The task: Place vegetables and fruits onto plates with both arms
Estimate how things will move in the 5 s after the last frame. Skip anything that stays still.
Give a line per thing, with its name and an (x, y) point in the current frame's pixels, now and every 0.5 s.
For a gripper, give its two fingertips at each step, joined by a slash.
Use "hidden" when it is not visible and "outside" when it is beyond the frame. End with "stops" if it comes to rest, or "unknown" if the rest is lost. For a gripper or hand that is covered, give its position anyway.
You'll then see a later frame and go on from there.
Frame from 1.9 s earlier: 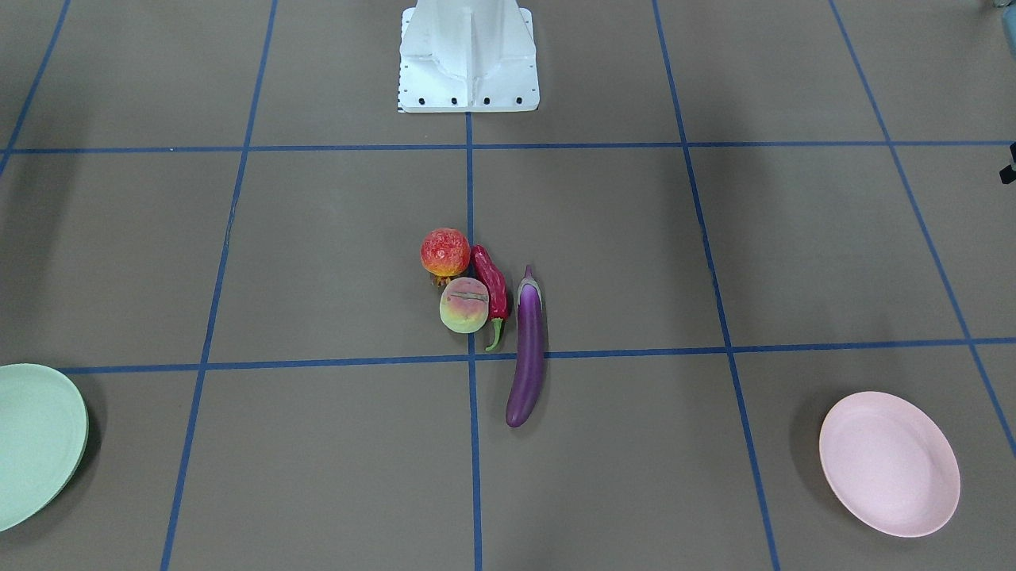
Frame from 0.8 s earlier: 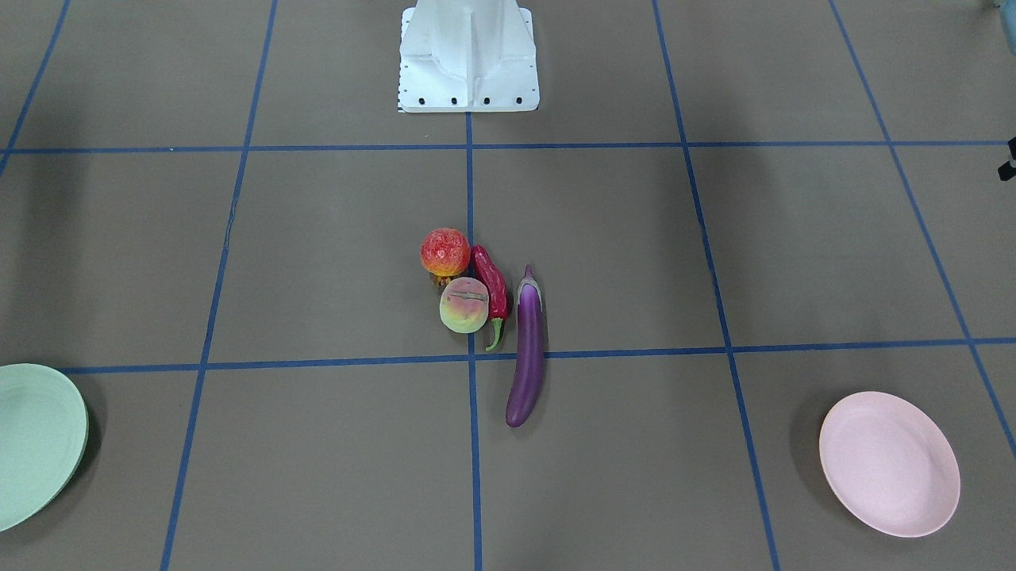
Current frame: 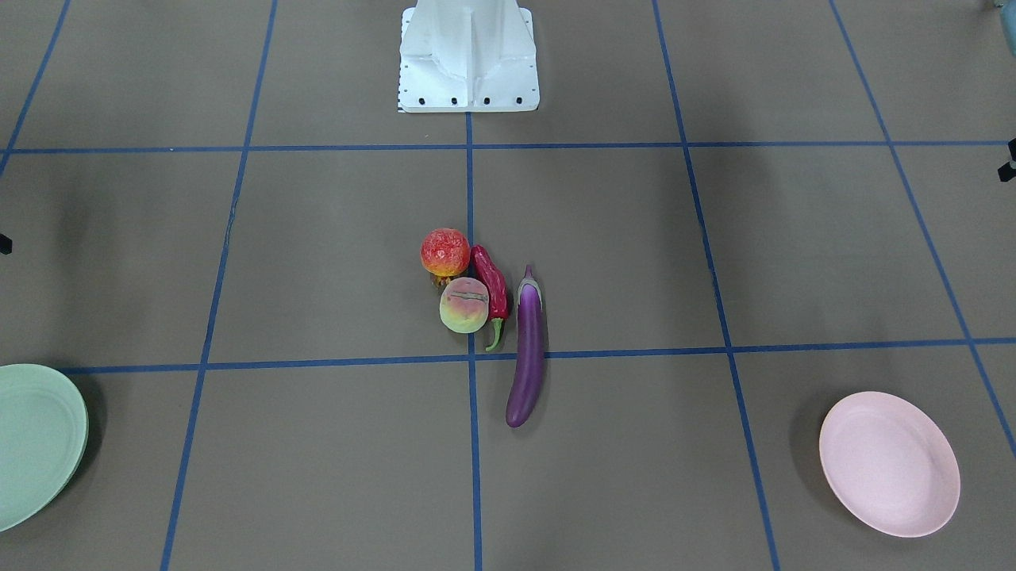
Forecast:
red pomegranate: (444, 254) (444, 254) (444, 254) (444, 254) (444, 254) (444, 255) (444, 255) (387, 285) (254, 341) (105, 399) (57, 417)
robot's right gripper: (15, 251)/outside (183, 266)/(124, 287) (367, 256)/(308, 266) (459, 237)/(399, 243) (481, 244)/(423, 248) (479, 251)/(422, 254) (473, 255)/(426, 258) (420, 277)/(370, 283) (260, 333)/(202, 346) (103, 409)/(43, 428) (42, 427)/outside

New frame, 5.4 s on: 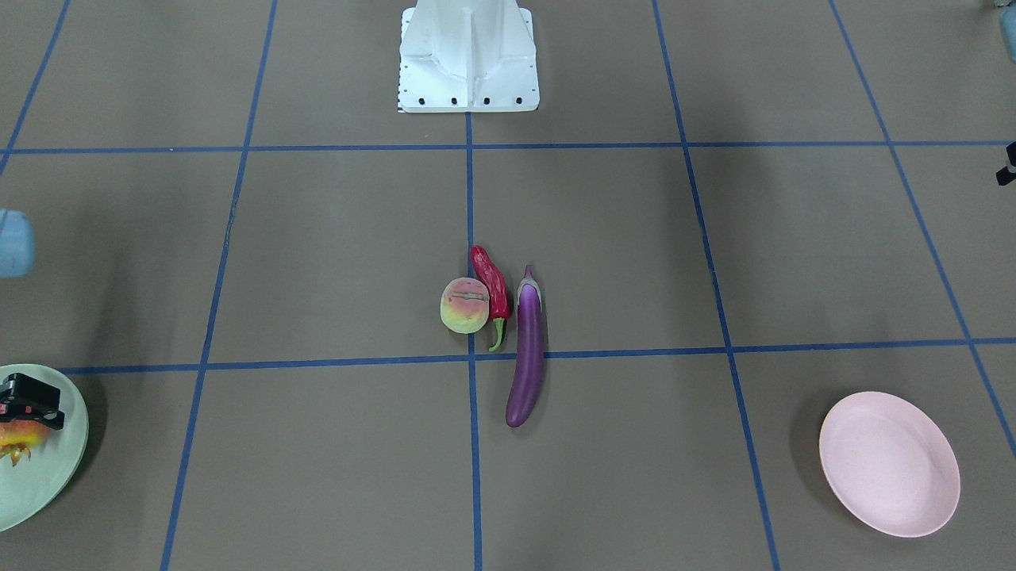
red pomegranate: (16, 433) (38, 440) (43, 437) stops
green-pink peach: (463, 305) (463, 305) (463, 305) (463, 305) (463, 305) (463, 305) (463, 305) (393, 342) (332, 374) hidden hidden
robot's right gripper: (67, 422)/outside (267, 394)/(202, 406) (449, 342)/(385, 348) (501, 309)/(439, 312) (495, 307)/(435, 309) (500, 307)/(441, 309) (495, 308)/(439, 311) (478, 324)/(430, 327) (317, 384)/(259, 396) (49, 425)/outside outside

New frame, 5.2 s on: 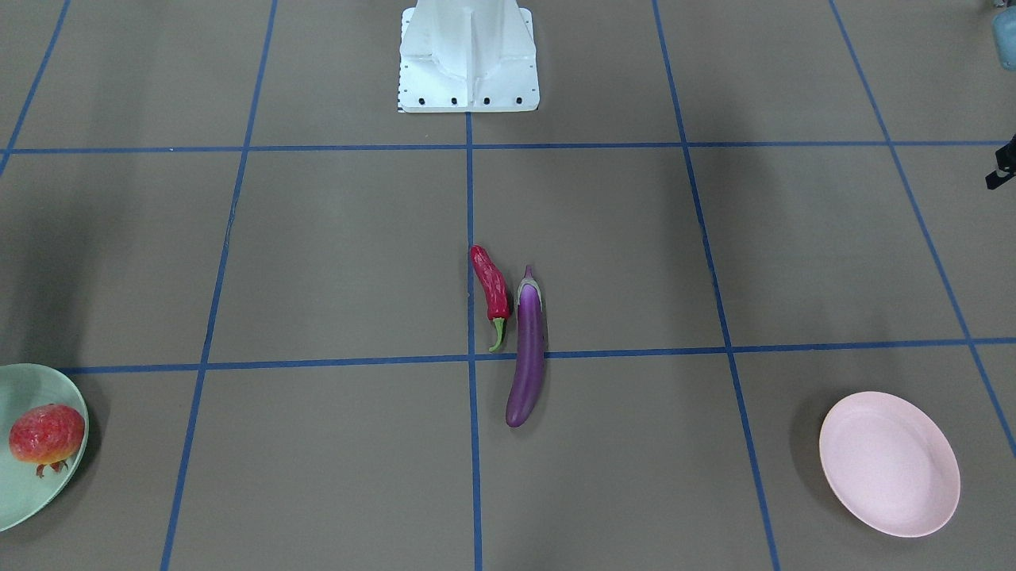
robot's left gripper: outside/(989, 186) outside/(988, 186) outside/(988, 185) outside/(989, 192) outside/(991, 223) (957, 275)/(895, 265) (764, 308)/(704, 294) (617, 334)/(558, 326) (574, 348)/(516, 346) (558, 355)/(511, 353) (548, 353)/(508, 352)

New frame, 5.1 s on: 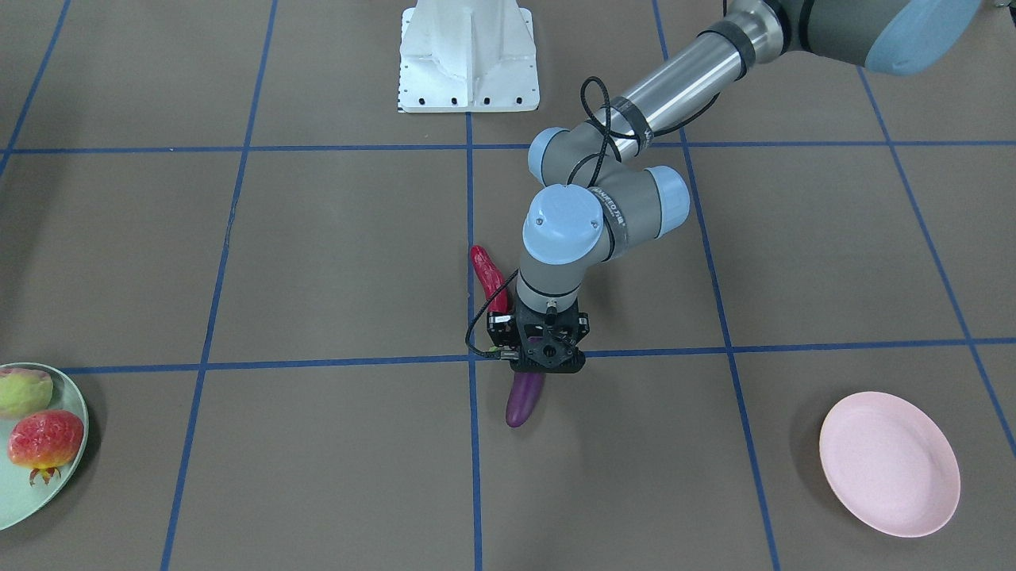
purple eggplant: (527, 349) (554, 372) (669, 413) (812, 450) (851, 453) (890, 456) (913, 457) stops
red chili pepper: (492, 292) (492, 292) (492, 292) (492, 292) (492, 292) (492, 292) (492, 292) (492, 292) (490, 294) (487, 297) (518, 323)
robot's left gripper: (547, 354)/(509, 352) (548, 362)/(524, 361) (658, 412)/(632, 408) (875, 467)/(845, 459) (942, 461)/(898, 451) (929, 457)/(858, 442) (777, 403)/(711, 398) (573, 317)/(516, 324) (511, 273)/(459, 280) (493, 272)/(470, 275) (513, 289)/(494, 291)

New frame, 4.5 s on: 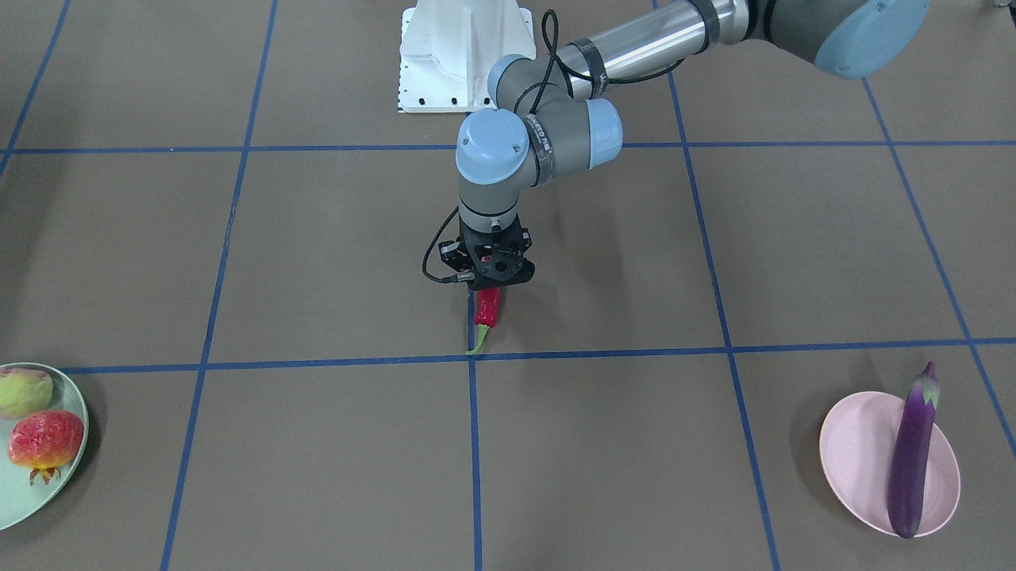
red chili pepper: (487, 297) (518, 323) (611, 371) (715, 407) (819, 442) (872, 460) stops
robot's left gripper: (493, 272)/(470, 275) (513, 289)/(494, 291) (675, 370)/(654, 368) (869, 429)/(846, 425) (909, 434)/(866, 424) (946, 401)/(879, 386) outside/(954, 280) outside/(1005, 205) outside outside outside

